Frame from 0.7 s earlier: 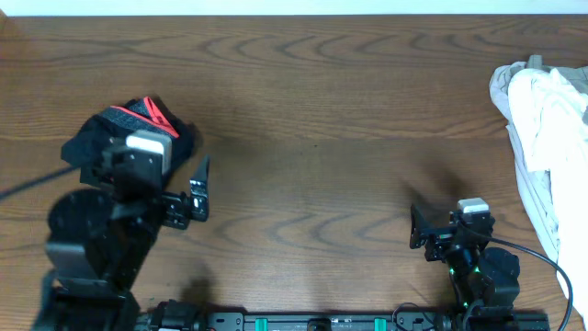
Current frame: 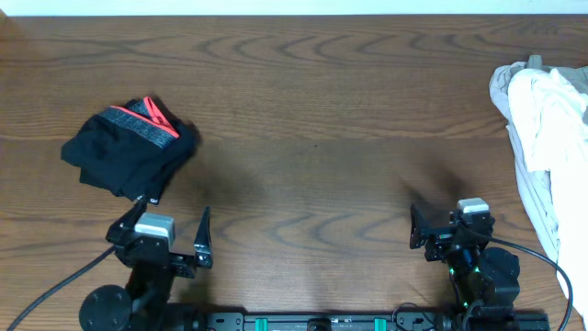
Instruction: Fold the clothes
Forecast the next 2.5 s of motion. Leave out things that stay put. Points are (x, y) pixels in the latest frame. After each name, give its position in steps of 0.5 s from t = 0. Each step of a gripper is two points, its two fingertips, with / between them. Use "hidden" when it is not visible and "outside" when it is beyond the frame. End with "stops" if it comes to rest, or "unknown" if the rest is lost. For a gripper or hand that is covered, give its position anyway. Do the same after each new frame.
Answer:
robot's left gripper: (147, 200)/(205, 207) (159, 196)/(212, 202) (172, 197)/(220, 202) stops

